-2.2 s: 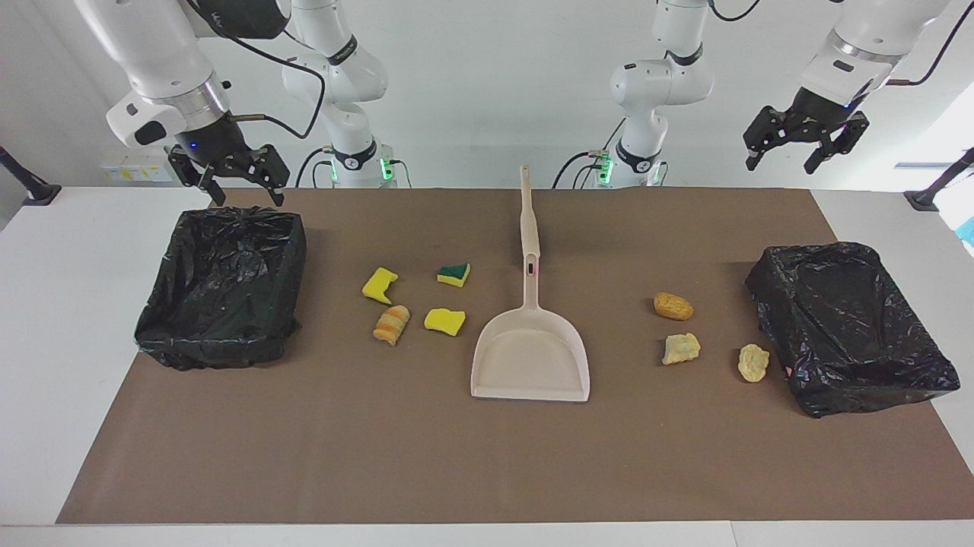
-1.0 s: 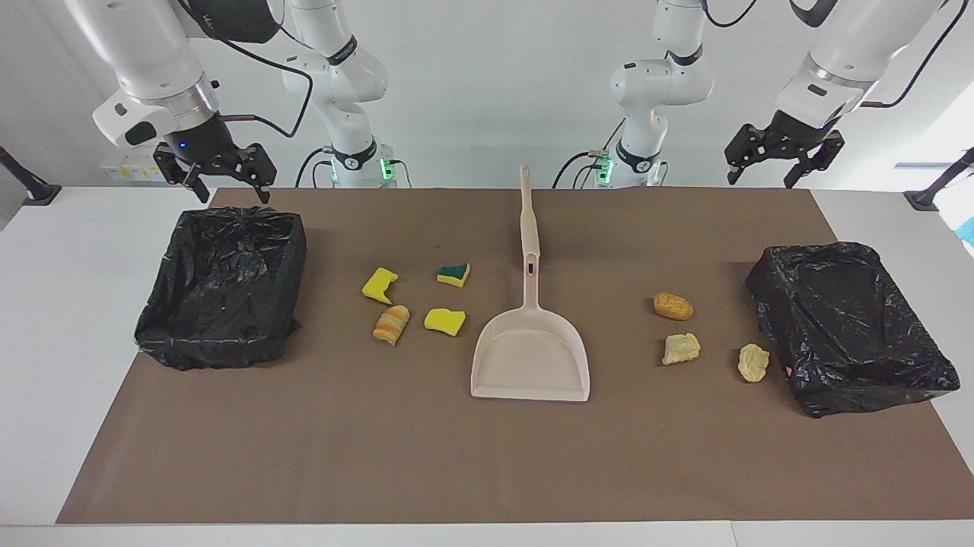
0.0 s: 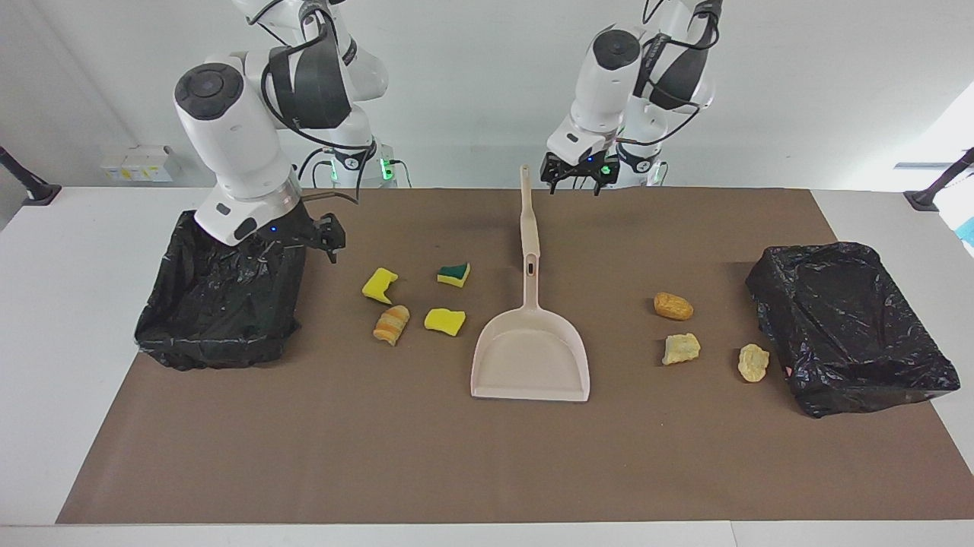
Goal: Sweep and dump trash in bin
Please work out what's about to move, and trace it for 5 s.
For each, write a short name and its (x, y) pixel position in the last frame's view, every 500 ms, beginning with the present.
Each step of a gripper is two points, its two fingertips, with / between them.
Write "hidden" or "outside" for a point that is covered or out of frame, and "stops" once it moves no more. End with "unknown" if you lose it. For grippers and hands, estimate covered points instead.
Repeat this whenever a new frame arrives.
beige hand brush: (528, 225) (528, 225) (528, 225) (528, 225) (529, 225) (550, 224) (628, 229) (713, 264) (745, 303) (734, 318) (717, 309)
robot's left gripper: (554, 192)/(595, 193) (524, 198)/(560, 197) (513, 196)/(548, 196) (508, 190)/(542, 191) (516, 193)/(534, 194) (531, 193)/(541, 193) (608, 177)/(619, 175) (701, 219)/(712, 215) (714, 263)/(725, 260) (718, 278)/(729, 275) (675, 269)/(686, 267)
robot's right gripper: (278, 266)/(331, 259) (307, 279)/(358, 270) (308, 278)/(358, 270) (308, 278)/(358, 270) (308, 278)/(358, 270) (308, 278)/(358, 270) (364, 271)/(412, 266) (445, 270)/(491, 269) (500, 274)/(544, 274) (515, 281)/(553, 281) (515, 285)/(544, 286)

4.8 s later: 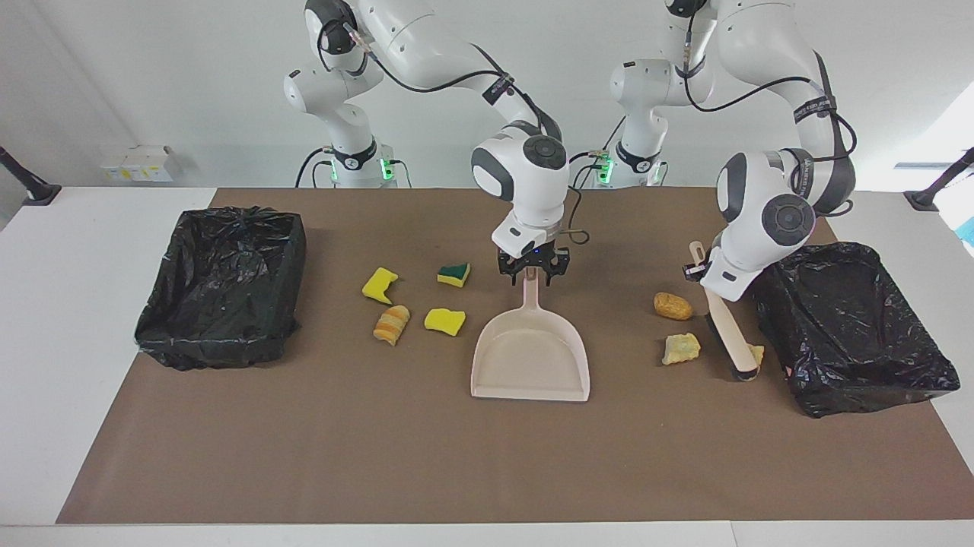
beige dustpan: (530, 348) (530, 348) (539, 349) (515, 346) (507, 325) (518, 318) (528, 322) (531, 323) (533, 324) (542, 323) (545, 322)
beige hand brush: (726, 324) (706, 293) (744, 304) (765, 317) (778, 330) (745, 337) (703, 319) (707, 309) (690, 309) (649, 308) (603, 297)
orange-brown bread roll: (673, 305) (650, 298) (648, 298) (648, 298) (648, 298) (648, 298) (648, 298) (648, 298) (645, 297) (626, 289) (612, 286)
pale angular bread chunk: (680, 348) (669, 348) (668, 348) (668, 348) (668, 348) (668, 348) (654, 349) (649, 349) (643, 350) (625, 356) (609, 359)
pale rounded bread chunk: (750, 360) (757, 362) (749, 360) (756, 363) (755, 362) (738, 357) (685, 343) (681, 341) (669, 338) (632, 332) (586, 328)
robot's left gripper: (697, 278)/(708, 275) (676, 245)/(687, 243) (717, 259)/(728, 257) (733, 275)/(745, 272) (738, 293)/(749, 288) (710, 296)/(721, 293) (677, 275)/(687, 273) (676, 254)/(687, 253) (675, 270)/(685, 269) (631, 267)/(641, 266) (579, 258)/(589, 258)
robot's right gripper: (515, 284)/(546, 284) (522, 286)/(537, 287) (514, 285)/(528, 283) (458, 292)/(469, 285) (438, 305)/(442, 293) (451, 308)/(453, 296) (462, 314)/(464, 302) (465, 317)/(466, 305) (467, 318)/(468, 306) (475, 319)/(476, 308) (480, 318)/(480, 307)

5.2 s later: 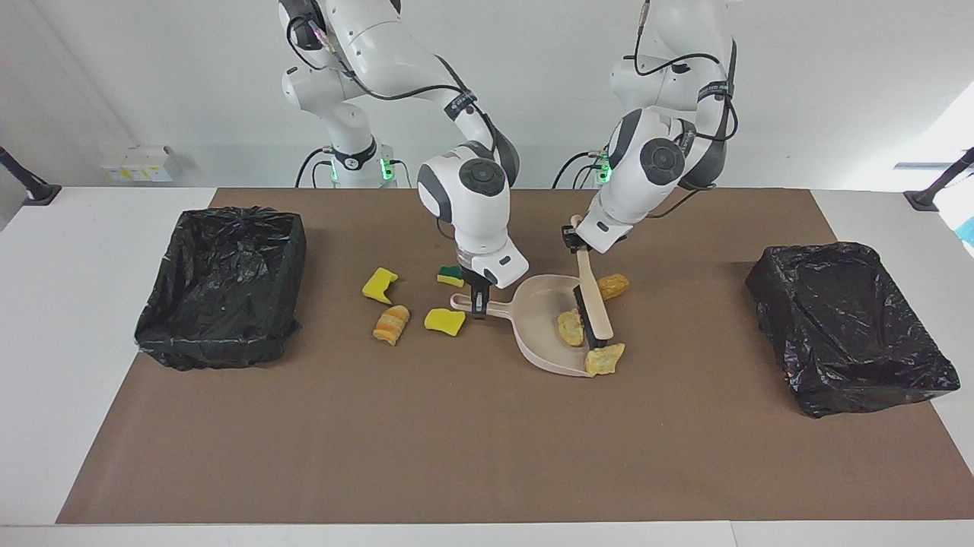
beige dustpan: (545, 322) (545, 322) (545, 322) (545, 322) (546, 322) (548, 319) (544, 314) (543, 314) (542, 314) (534, 319) (497, 319)
beige hand brush: (590, 293) (644, 263) (641, 264) (619, 294) (614, 308) (642, 324) (628, 328) (598, 306) (577, 281) (605, 246) (614, 231)
orange-brown bread roll: (610, 286) (610, 286) (610, 286) (600, 305) (590, 319) (591, 317) (582, 307) (564, 298) (550, 291) (547, 297) (516, 293)
pale angular bread chunk: (604, 359) (598, 351) (598, 351) (598, 351) (601, 354) (605, 353) (596, 345) (573, 335) (557, 328) (565, 334) (527, 334)
pale rounded bread chunk: (572, 327) (575, 325) (575, 325) (574, 325) (565, 324) (567, 322) (559, 315) (544, 313) (531, 312) (527, 316) (493, 314)
robot's left gripper: (574, 251)/(584, 251) (611, 225)/(620, 220) (605, 238)/(612, 233) (585, 262)/(594, 258) (574, 260)/(584, 257) (634, 280)/(646, 282) (623, 288)/(634, 289) (589, 260)/(599, 262) (568, 237)/(579, 239) (606, 196)/(617, 198) (607, 185)/(618, 186)
robot's right gripper: (480, 318)/(480, 307) (479, 318)/(480, 307) (478, 319)/(479, 307) (478, 319)/(479, 307) (481, 317)/(482, 306) (481, 317)/(483, 306) (474, 312)/(475, 301) (472, 307)/(473, 296) (475, 310)/(476, 299) (466, 313)/(468, 302) (425, 306)/(429, 294)

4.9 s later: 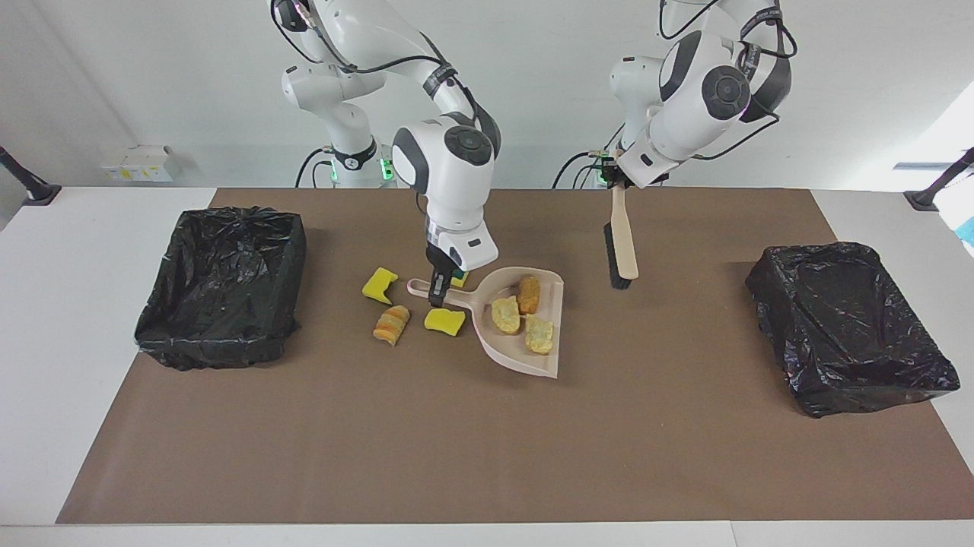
beige dustpan: (510, 319) (429, 318) (341, 313) (237, 275) (192, 251) (178, 244) (155, 234) (194, 245) (277, 277) (335, 312) (397, 334)
beige hand brush: (621, 232) (576, 225) (531, 234) (525, 239) stops
orange-brown bread roll: (528, 293) (452, 289) (368, 286) (264, 249) (223, 230) (248, 240) (268, 243) (272, 243) hidden (272, 243) (272, 243)
pale angular bread chunk: (539, 334) (461, 334) (374, 331) (270, 290) (226, 270) (240, 278) (237, 284) hidden hidden (231, 286) (231, 286)
pale rounded bread chunk: (505, 315) (425, 313) (338, 310) (235, 272) (194, 250) (212, 262) (207, 267) hidden (199, 267) stops
robot's left gripper: (610, 186)/(621, 187) (563, 184)/(574, 184) (521, 197)/(531, 198) (514, 204)/(524, 204) (513, 210)/(523, 210) (504, 210)/(526, 210) (545, 225)/(584, 223) (628, 228)/(669, 229) (704, 199)/(750, 203) (735, 160)/(788, 164) (736, 166)/(788, 170)
robot's right gripper: (436, 306)/(439, 295) (348, 307)/(354, 294) (251, 306)/(257, 293) (137, 273)/(144, 260) (95, 238)/(101, 225) (92, 223)/(97, 210) (58, 199)/(65, 186) (88, 209)/(96, 198) (196, 233)/(208, 224) (289, 252)/(304, 246) (379, 263)/(395, 261)

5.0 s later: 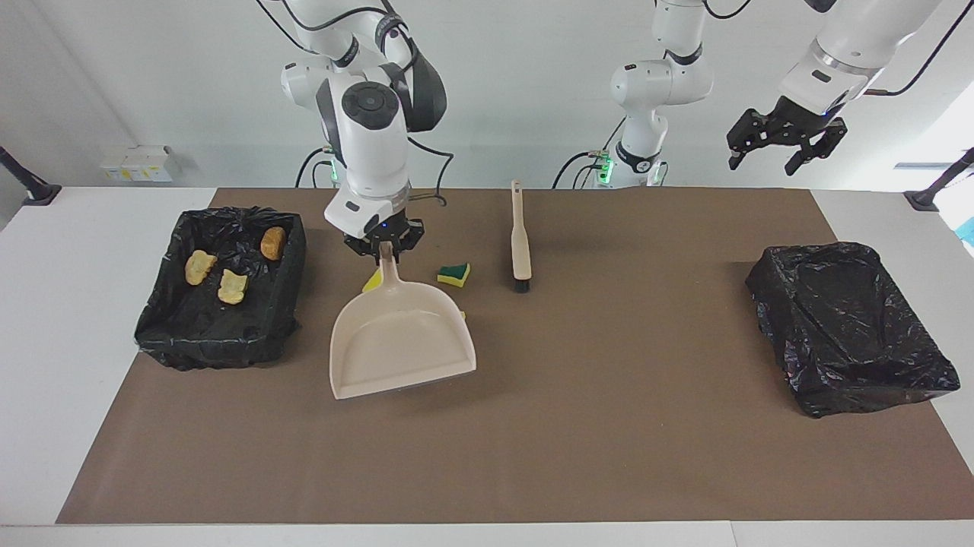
beige dustpan: (397, 334) (471, 367) (524, 380) stops
robot's right gripper: (379, 263)/(395, 261) (458, 294)/(473, 293) (512, 313)/(526, 313) (477, 309)/(522, 309) (370, 307)/(420, 297) (266, 303)/(324, 293) (203, 267)/(261, 267) (195, 213)/(253, 215) (215, 210)/(269, 211) (215, 210)/(270, 211) (233, 213)/(287, 212)

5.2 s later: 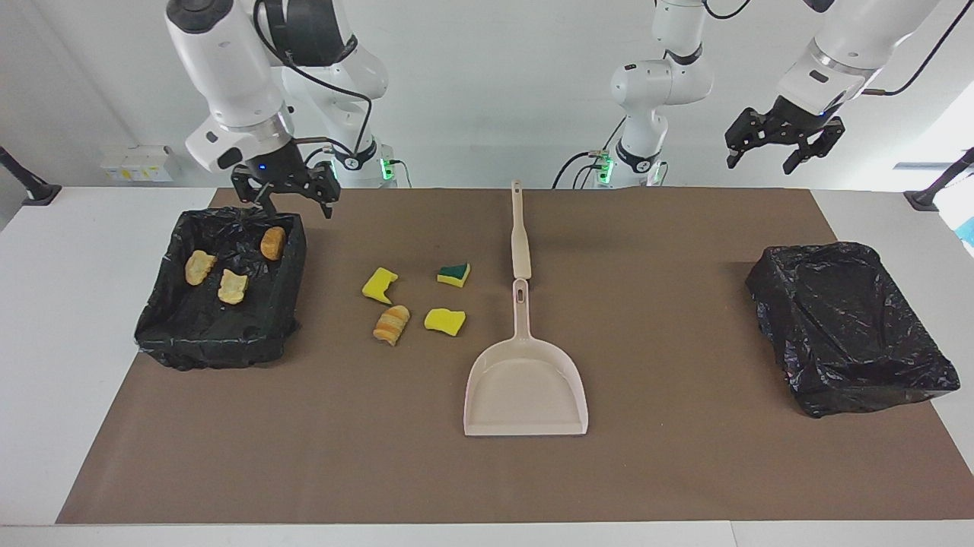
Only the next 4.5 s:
beige dustpan: (525, 381) (525, 381) (525, 381) (525, 381) (525, 381) (532, 381) (560, 371) (589, 346) (597, 321) (564, 300)
beige hand brush: (521, 243) (521, 243) (521, 243) hidden hidden hidden (508, 246) (470, 257) (382, 277) (351, 289)
robot's left gripper: (734, 164)/(786, 169) (684, 211)/(735, 212) (616, 297)/(662, 293) (522, 320)/(567, 319) (497, 316)/(539, 317) (518, 315)/(532, 315) (560, 304)/(575, 305) (646, 287)/(659, 298) (667, 290)/(674, 303) (621, 271)/(626, 283)
robot's right gripper: (278, 216)/(330, 216) (380, 226)/(426, 228) (451, 211)/(492, 214) (493, 196)/(529, 200) (500, 215)/(527, 217) (506, 218)/(527, 219) (514, 221)/(524, 222) (465, 227)/(476, 229) (389, 239)/(401, 241) (341, 259)/(352, 260)

